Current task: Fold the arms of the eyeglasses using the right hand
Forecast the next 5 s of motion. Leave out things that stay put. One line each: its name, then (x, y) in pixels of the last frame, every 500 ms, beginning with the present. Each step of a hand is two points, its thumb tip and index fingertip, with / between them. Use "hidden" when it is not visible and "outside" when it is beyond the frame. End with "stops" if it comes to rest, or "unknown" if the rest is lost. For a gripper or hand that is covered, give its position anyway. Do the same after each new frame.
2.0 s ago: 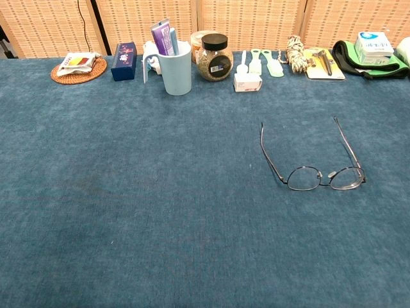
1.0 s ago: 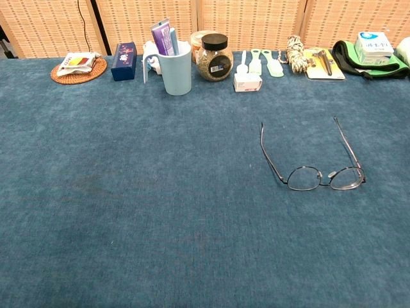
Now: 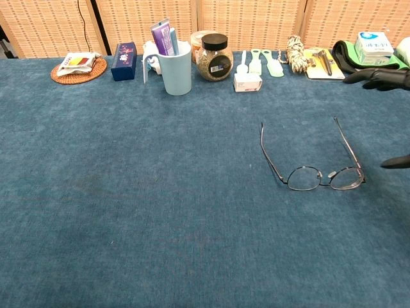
thin metal-framed eyeglasses: (316, 162) (316, 162) (316, 161) (316, 156) (314, 145) (313, 139) (313, 139) (313, 139) (313, 139) (313, 140) (312, 142)
right robot hand: (382, 165)/(344, 81) (356, 180)/(319, 101) (342, 185)/(306, 113) (343, 176)/(310, 109) (347, 161)/(317, 100) (354, 150)/(324, 93) (357, 154)/(330, 112) (353, 154)/(331, 116) (353, 157)/(334, 121) (353, 157)/(337, 122) (347, 161)/(330, 126)

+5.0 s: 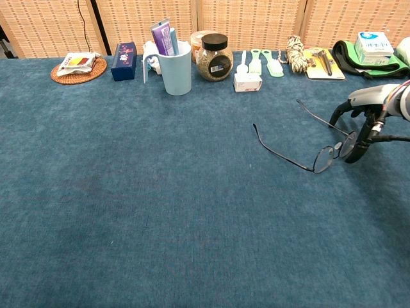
thin metal-framed eyeglasses: (312, 142) (307, 145) (306, 142) (315, 130) (318, 127) (317, 125) (320, 118) (323, 114) (325, 116) stops
right robot hand: (347, 161)/(330, 126) (337, 159)/(323, 130) (333, 158)/(323, 132) (334, 155)/(334, 136) (338, 151)/(339, 133) (337, 146)/(337, 130) (338, 141)/(342, 126) (341, 139)/(344, 124) (349, 138)/(342, 118) (343, 129)/(327, 105) (311, 120)/(291, 102)

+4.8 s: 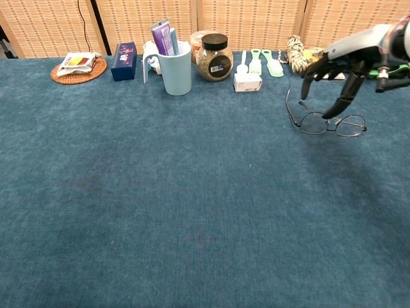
thin metal-framed eyeglasses: (325, 118) (325, 118) (325, 118) (325, 118) (329, 119) (350, 121) (350, 121) (350, 121) (355, 122) stops
right robot hand: (324, 117)/(303, 99) (291, 124)/(274, 108) (298, 130)/(282, 114) (296, 131)/(281, 115) (306, 132)/(291, 116) (336, 131)/(324, 113) (331, 115)/(316, 94) (352, 122)/(336, 98) (359, 126)/(345, 104) (353, 123)/(336, 94) (351, 128)/(333, 96)

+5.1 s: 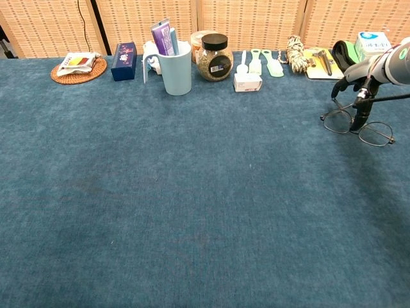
thin metal-framed eyeglasses: (356, 123) (356, 123) (356, 123) (356, 123) (356, 123) (358, 124) (356, 128) (352, 134) stops
right robot hand: (351, 130)/(333, 98) (352, 133)/(334, 104) (351, 133)/(336, 109) (350, 133)/(336, 111) (350, 133)/(336, 114) (347, 133)/(341, 119) (347, 134)/(342, 121) (356, 119)/(343, 103) (379, 115)/(351, 89) (382, 127)/(350, 94) (331, 103)/(322, 65)

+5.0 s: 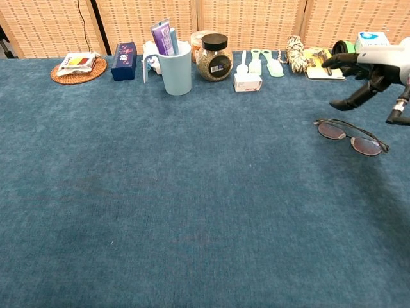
right robot hand: (331, 103)/(322, 65) (309, 76)/(310, 49) (315, 83)/(320, 59) (317, 93)/(326, 69) (313, 98)/(324, 75) (310, 104)/(321, 80) (312, 104)/(324, 80) (319, 90)/(328, 60) (353, 84)/(348, 41) (407, 101)/(388, 58) outside

